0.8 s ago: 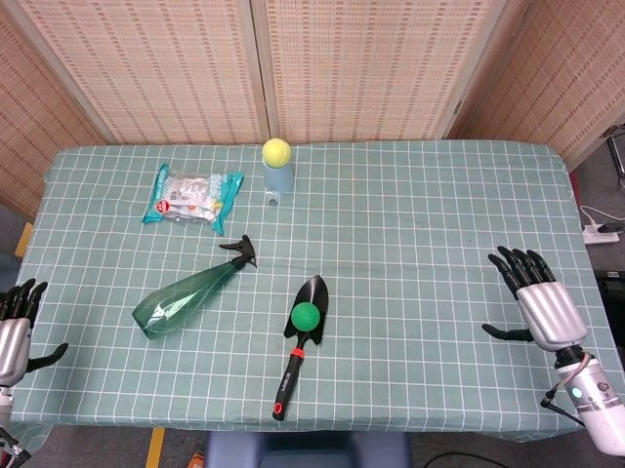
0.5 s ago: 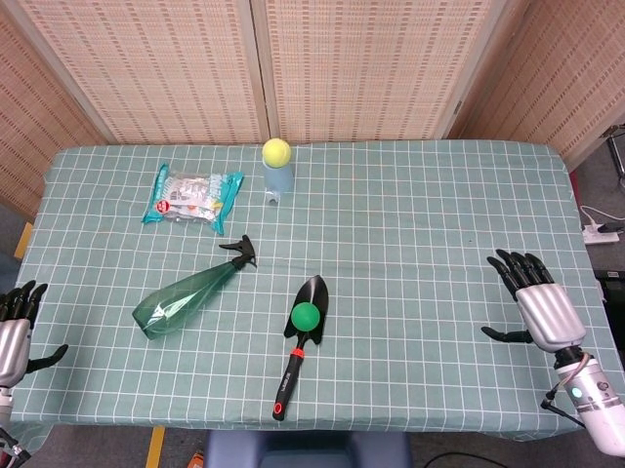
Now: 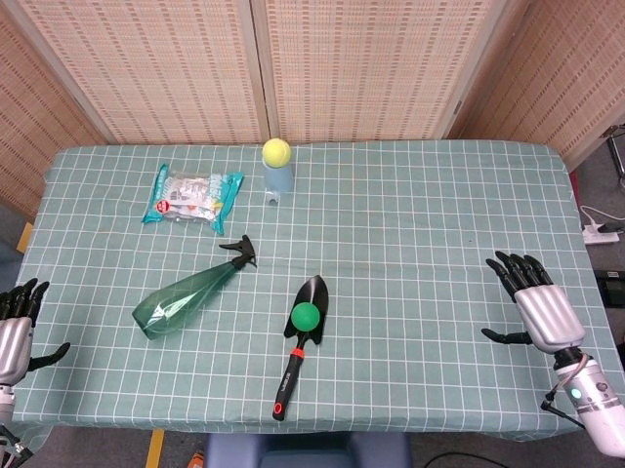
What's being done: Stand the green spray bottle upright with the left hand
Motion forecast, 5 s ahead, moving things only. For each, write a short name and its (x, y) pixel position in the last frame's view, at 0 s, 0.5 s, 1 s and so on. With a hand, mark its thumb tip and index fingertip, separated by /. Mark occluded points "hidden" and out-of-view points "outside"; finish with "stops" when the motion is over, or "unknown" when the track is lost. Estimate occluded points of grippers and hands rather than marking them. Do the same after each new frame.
left hand: (69, 344)/(48, 283) (122, 305)/(108, 239) (200, 290)/(192, 225) (234, 291)/(224, 233) (232, 281)/(216, 234) (230, 278)/(214, 242) (226, 277)/(207, 246) (224, 277)/(202, 249) (226, 276)/(205, 251) (227, 276)/(208, 255) (224, 276)/(205, 257)
right hand: (482, 331)/(486, 259) (483, 333)/(487, 261) (484, 334)/(488, 263) (486, 333)/(492, 262) stops

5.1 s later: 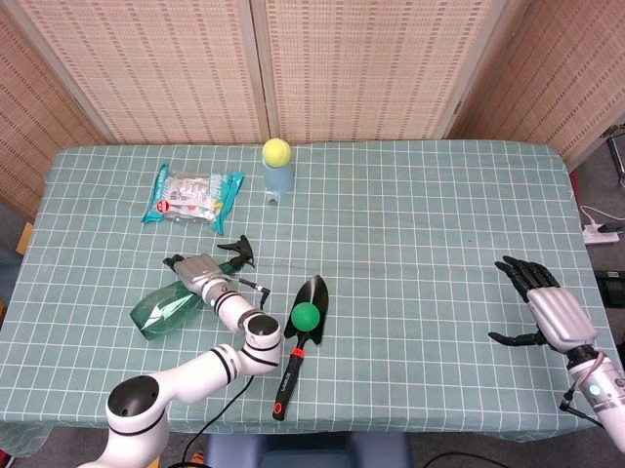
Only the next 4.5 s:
green spray bottle: (187, 294) (183, 288) (162, 257) (159, 230) (153, 208) (150, 221) (157, 240) (166, 246) (162, 245) (160, 245)
left hand: (224, 276)/(204, 257) (219, 270)/(199, 253) (199, 251)/(177, 218) (183, 233)/(163, 205) (164, 208)/(137, 194) (160, 222)/(130, 205) (166, 240)/(138, 223) (175, 249)/(145, 229) (178, 255)/(132, 221) (158, 263)/(108, 219)

